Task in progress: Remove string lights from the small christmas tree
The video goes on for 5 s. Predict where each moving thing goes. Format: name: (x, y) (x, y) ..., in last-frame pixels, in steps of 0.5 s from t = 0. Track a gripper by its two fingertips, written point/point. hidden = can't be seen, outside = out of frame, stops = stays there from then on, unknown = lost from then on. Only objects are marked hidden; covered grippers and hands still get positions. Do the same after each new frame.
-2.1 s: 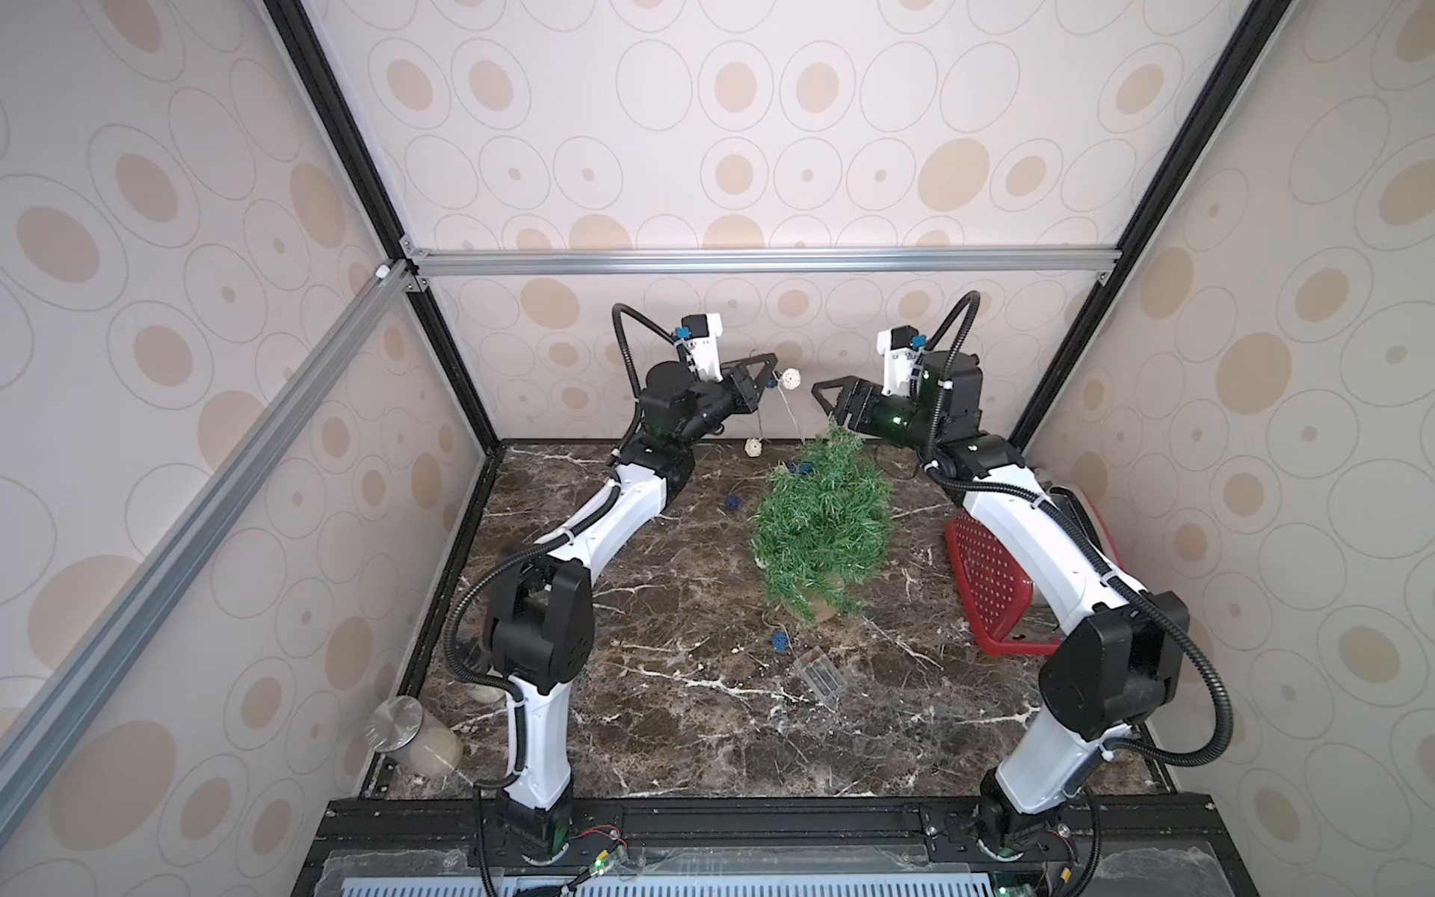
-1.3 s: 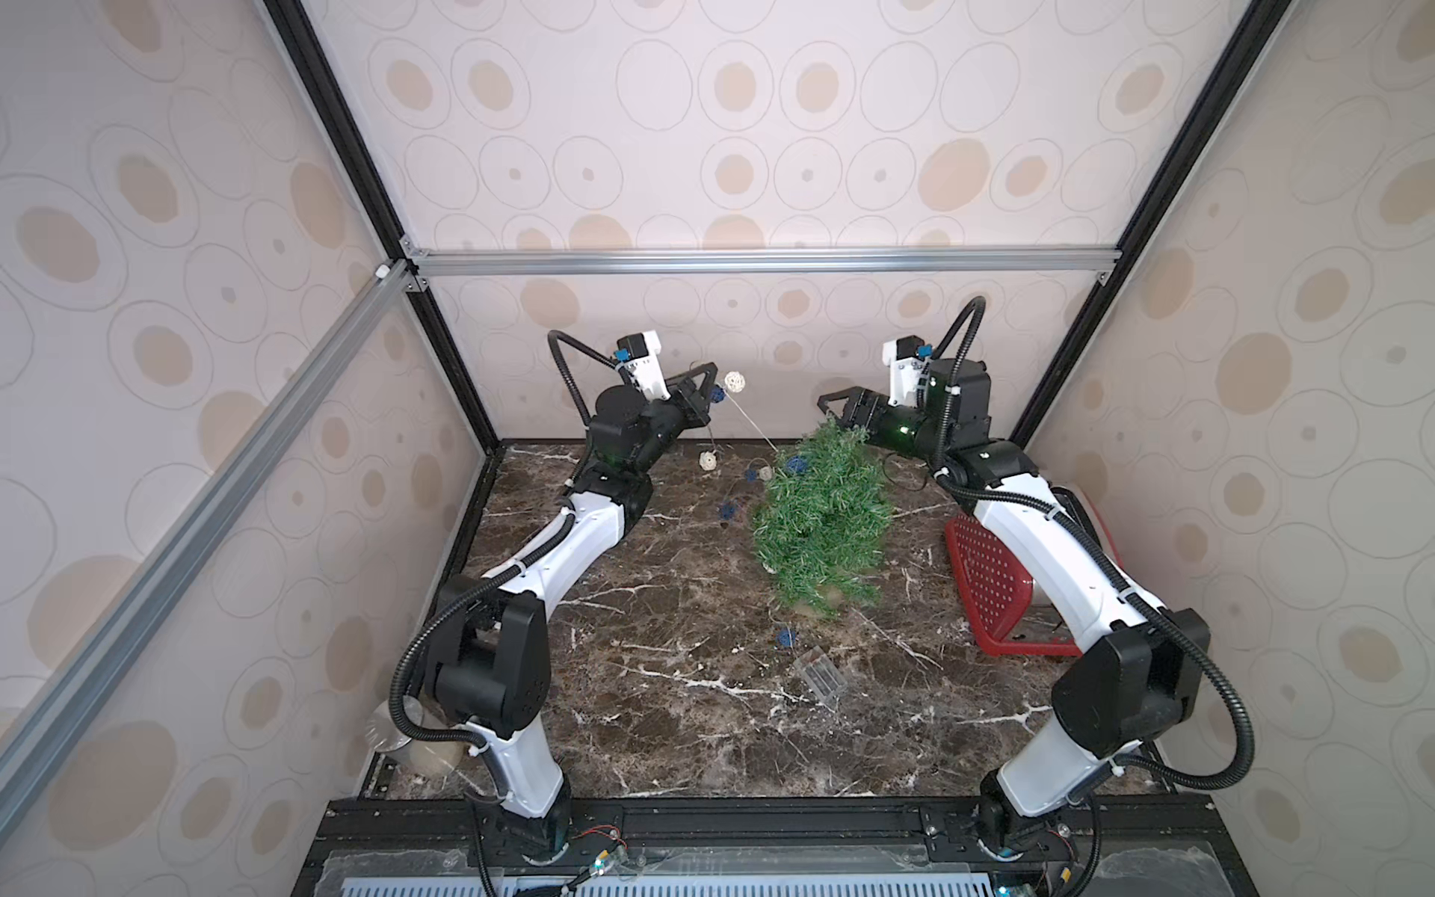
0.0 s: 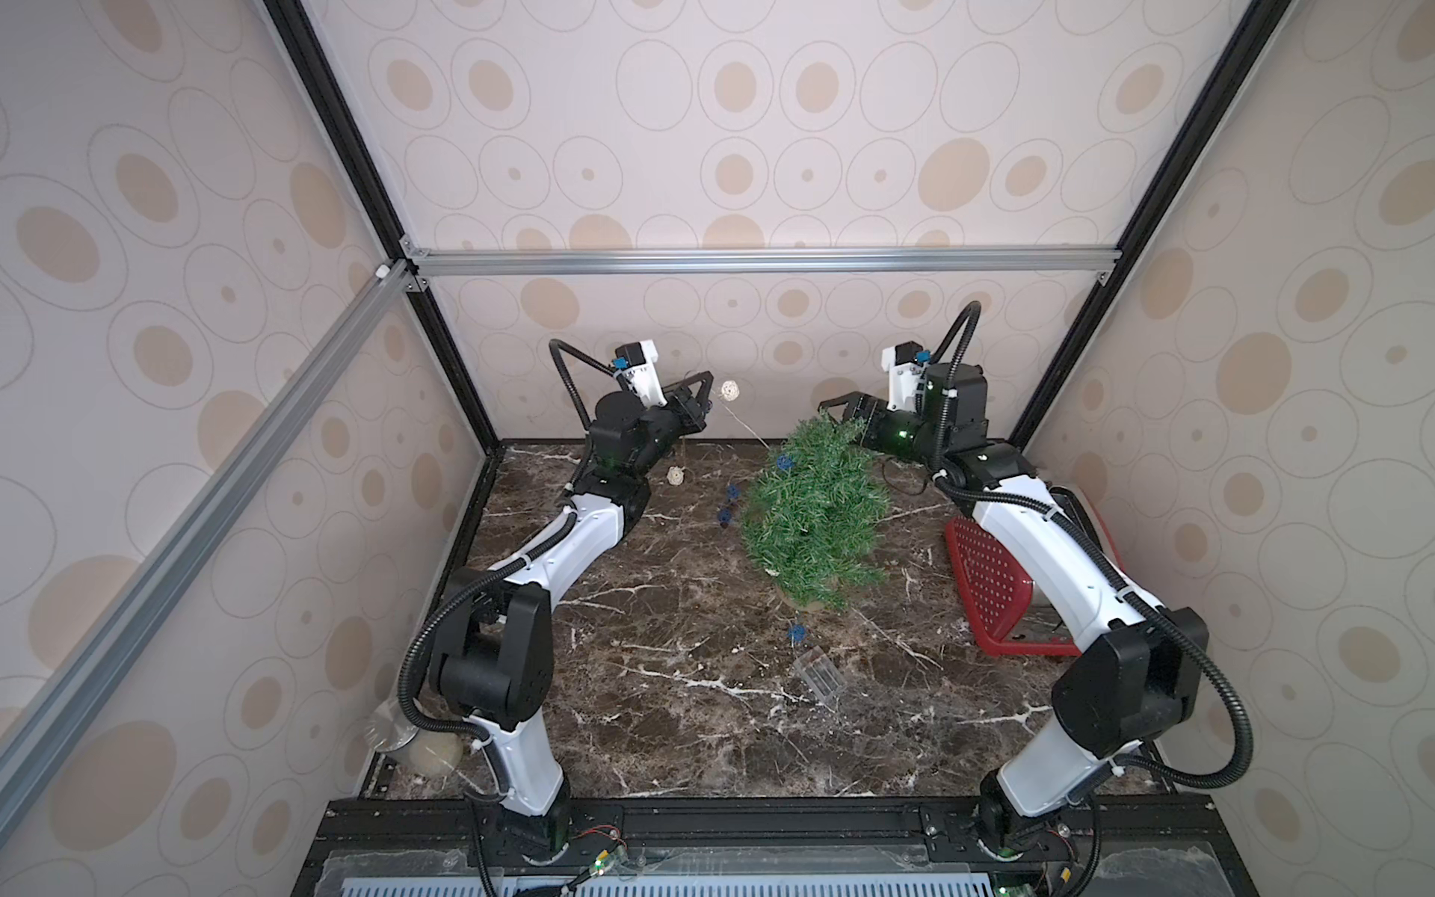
string lights with blue and white balls: (751, 540) (753, 543) (762, 542) (761, 557) (761, 559) (773, 550) (780, 538) (766, 521) (751, 525) (740, 534) (731, 543)
robot's left gripper: (707, 374)/(708, 374) (718, 375)/(719, 374) (729, 356)/(729, 355) (718, 396)/(719, 396) (732, 412)/(733, 412) (770, 371)/(771, 371) (784, 359)/(784, 359) (758, 323)/(759, 323) (712, 343)/(713, 343) (679, 364)/(680, 364) (653, 386)/(654, 386)
robot's right gripper: (819, 407)/(848, 416) (818, 405)/(846, 415) (810, 411)/(838, 419) (805, 413)/(833, 421) (801, 414)/(830, 422) (802, 413)/(831, 420) (804, 415)/(835, 422) (808, 414)/(839, 421) (813, 416)/(845, 425) (847, 410)/(880, 421) (809, 444)/(842, 440)

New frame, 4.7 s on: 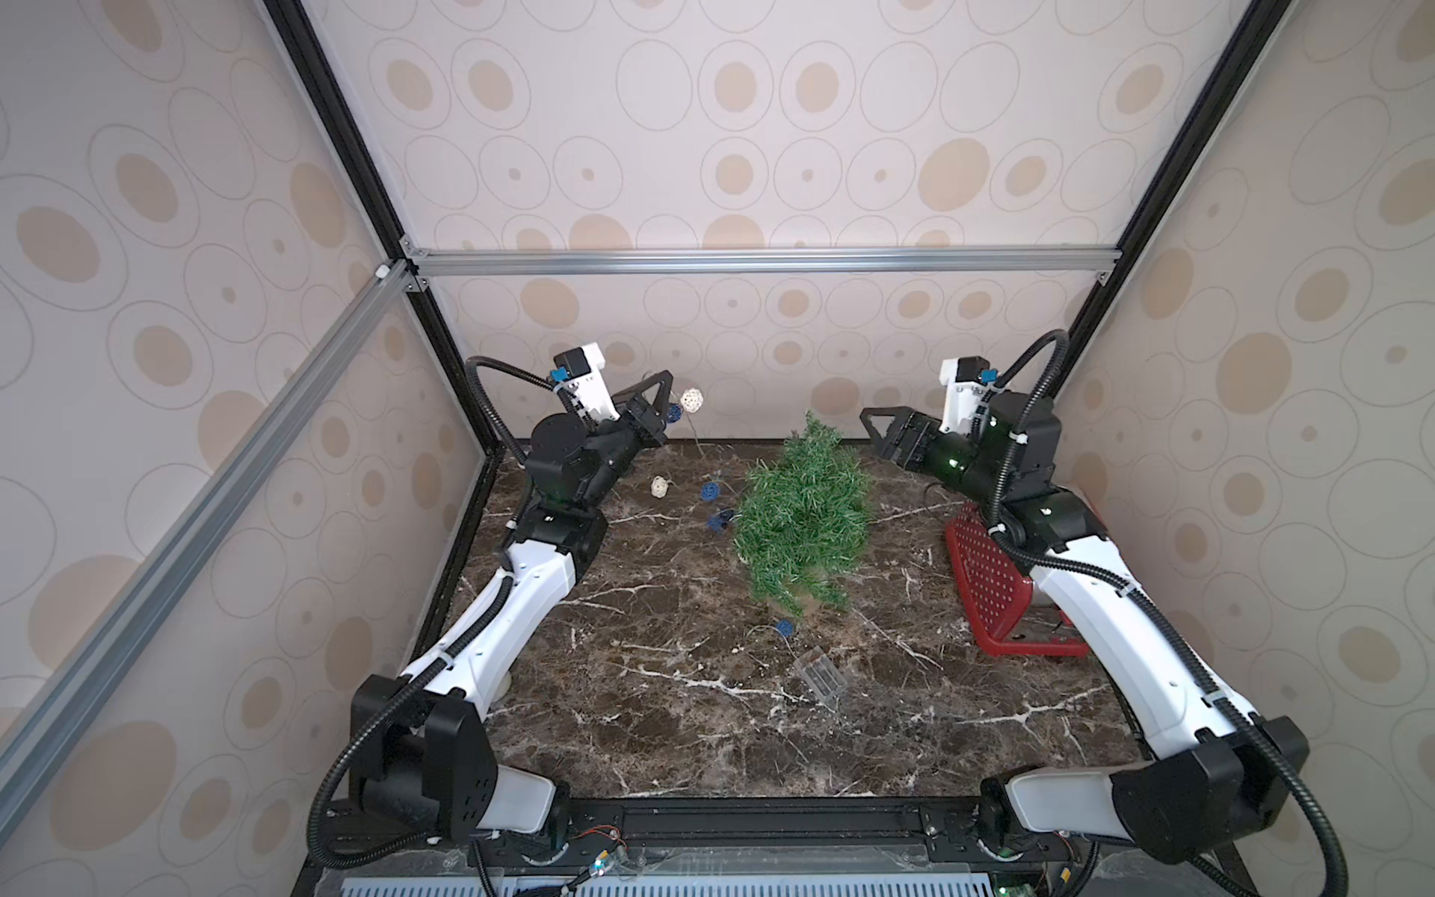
string lights with blue and white balls: (735, 538) (728, 546) (723, 552) (719, 557) (717, 562) (714, 558) (717, 574) (719, 589) (722, 601) (719, 592) (746, 600)
robot's left gripper: (668, 375)/(669, 375) (652, 387)/(654, 387) (654, 391)/(655, 391) (652, 396)/(653, 396) (648, 397)/(649, 397) (641, 400)/(641, 399) (646, 411)/(647, 411) (673, 457)/(674, 458) (688, 505)/(689, 505) (697, 474)/(698, 475) (728, 466)/(729, 466)
robot's right gripper: (862, 413)/(894, 423) (750, 475)/(786, 455) (672, 485)/(715, 456) (664, 478)/(694, 456) (671, 477)/(673, 475) (656, 502)/(658, 500) (658, 530)/(660, 528) (714, 567)/(716, 565) (722, 622)/(747, 597) (674, 610)/(713, 563) (657, 584)/(686, 543)

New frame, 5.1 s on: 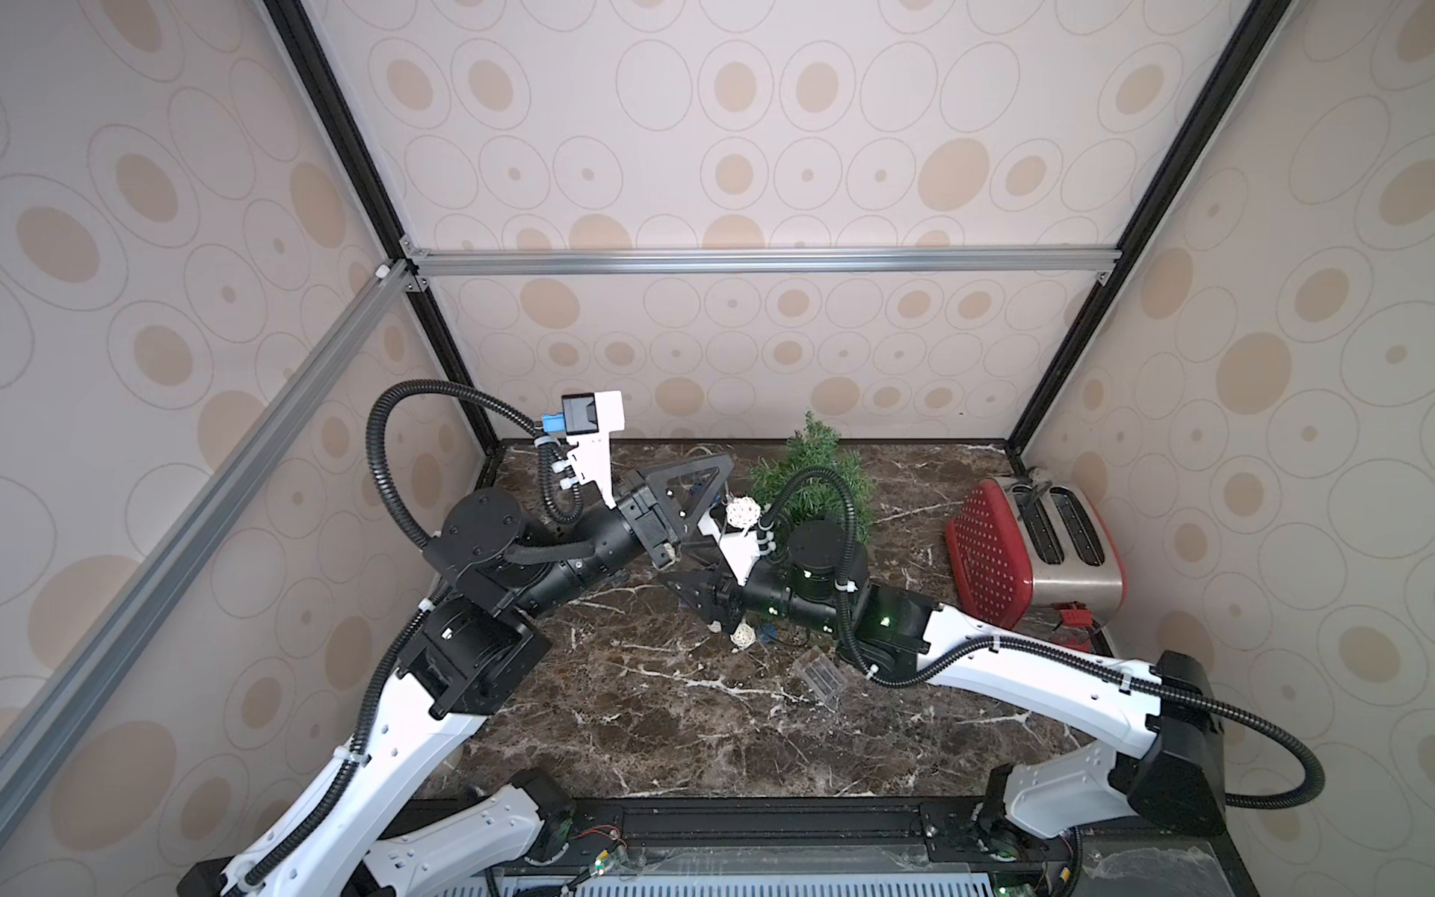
string lights with blue and white balls: (753, 601) (759, 601) (746, 599) (798, 580) (788, 670) (779, 680) (782, 707) (776, 691) (770, 676) stops
robot's left gripper: (733, 461)/(734, 461) (741, 451)/(741, 452) (726, 452)/(736, 456) (683, 451)/(734, 464) (644, 467)/(705, 478) (632, 473)/(697, 482) (626, 471)/(693, 479) (616, 470)/(684, 477) (590, 472)/(661, 480) (592, 481)/(665, 485) (563, 489)/(635, 477)
robot's right gripper: (659, 576)/(679, 548) (667, 559)/(698, 521) (691, 542)/(695, 538) (797, 531)/(801, 527) (773, 637)/(776, 633) (747, 626)/(751, 622) (766, 648)/(769, 644) (726, 577)/(729, 572) (711, 603)/(714, 598) (737, 675)/(771, 621) (759, 666)/(807, 615)

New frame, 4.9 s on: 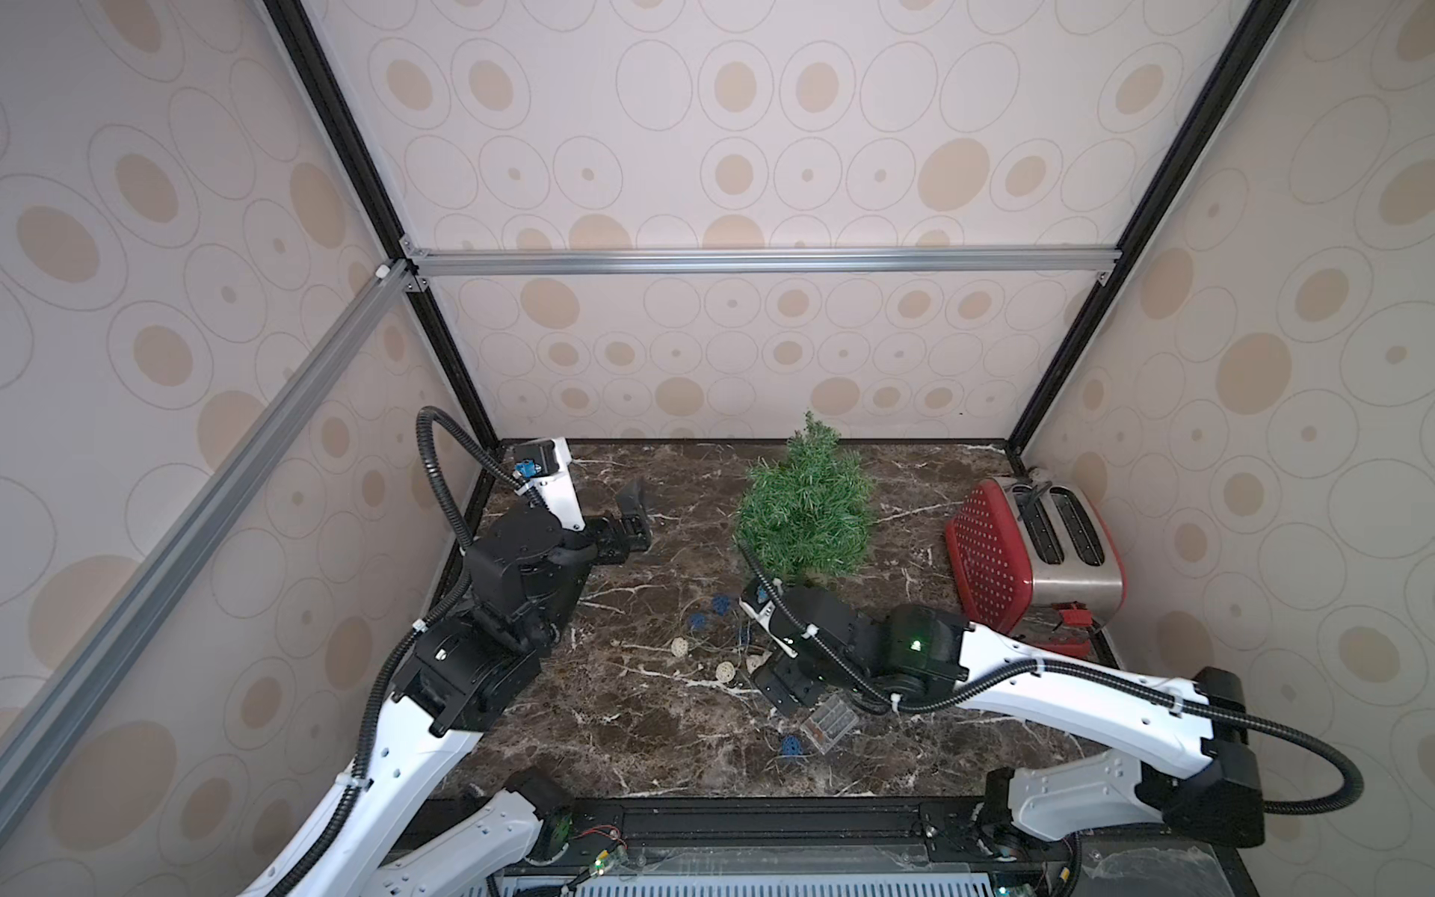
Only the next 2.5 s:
robot's left gripper: (572, 486)/(644, 479) (526, 526)/(587, 509) (522, 544)/(578, 538) (498, 572)/(555, 558) (513, 575)/(569, 561) (512, 572)/(568, 558)
robot's right gripper: (757, 674)/(802, 620) (807, 590)/(869, 566) (839, 559)/(905, 547) (909, 518)/(975, 530) (922, 527)/(986, 537) (914, 569)/(973, 573)

